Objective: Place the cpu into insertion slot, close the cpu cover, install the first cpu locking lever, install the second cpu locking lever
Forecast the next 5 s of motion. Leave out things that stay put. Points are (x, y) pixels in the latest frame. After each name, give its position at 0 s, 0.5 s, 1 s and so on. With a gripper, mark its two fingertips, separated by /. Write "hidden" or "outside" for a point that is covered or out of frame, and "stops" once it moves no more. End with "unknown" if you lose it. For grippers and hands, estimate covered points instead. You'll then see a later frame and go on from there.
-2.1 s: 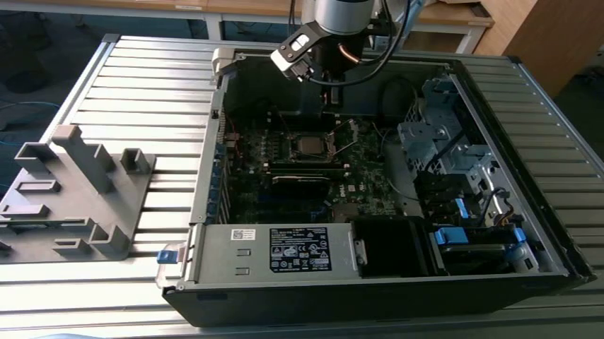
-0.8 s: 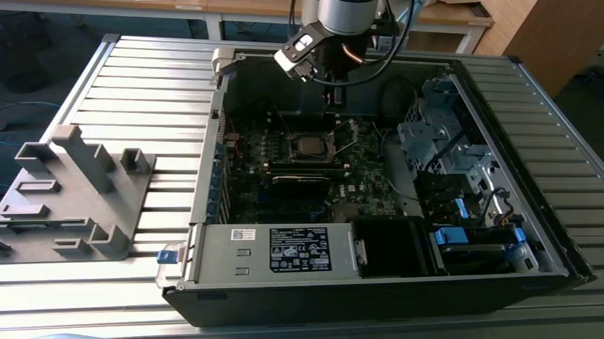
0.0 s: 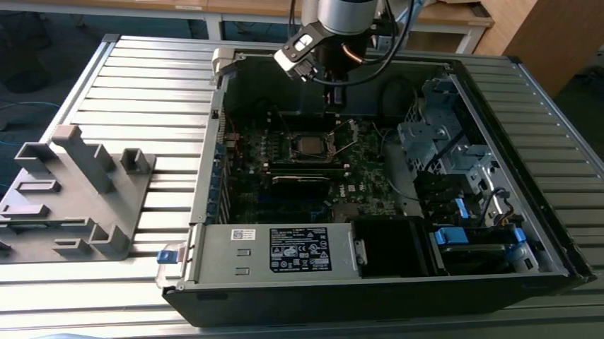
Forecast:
gripper: (330, 119)/(330, 118) (330, 119)/(330, 119) (336, 119)/(336, 119) (348, 119)/(348, 119) (356, 119)/(356, 118) (357, 117)/(357, 116) (364, 117)/(364, 117) (365, 120)/(365, 119) (366, 122)/(366, 122) (366, 125)/(366, 125) (366, 128)/(366, 128)

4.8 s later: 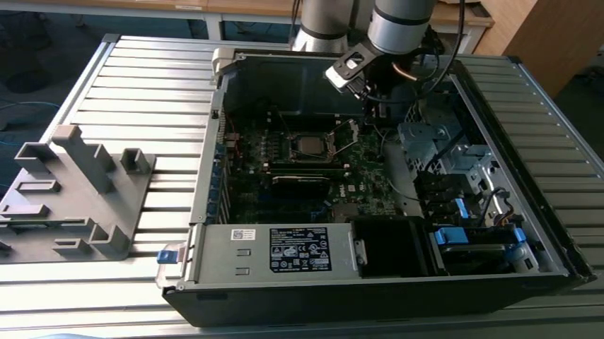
metal CPU socket cover: (343, 137) (343, 137) (343, 137) (341, 136) (336, 135) (323, 138) (311, 144) stops
gripper: (366, 127)/(366, 127) (365, 130)/(365, 130) (365, 130)/(365, 130) (358, 130)/(358, 130) (348, 130)/(348, 130) (340, 130)/(340, 130) (339, 131)/(339, 130) (339, 131)/(339, 130) (334, 131)/(334, 131) stops

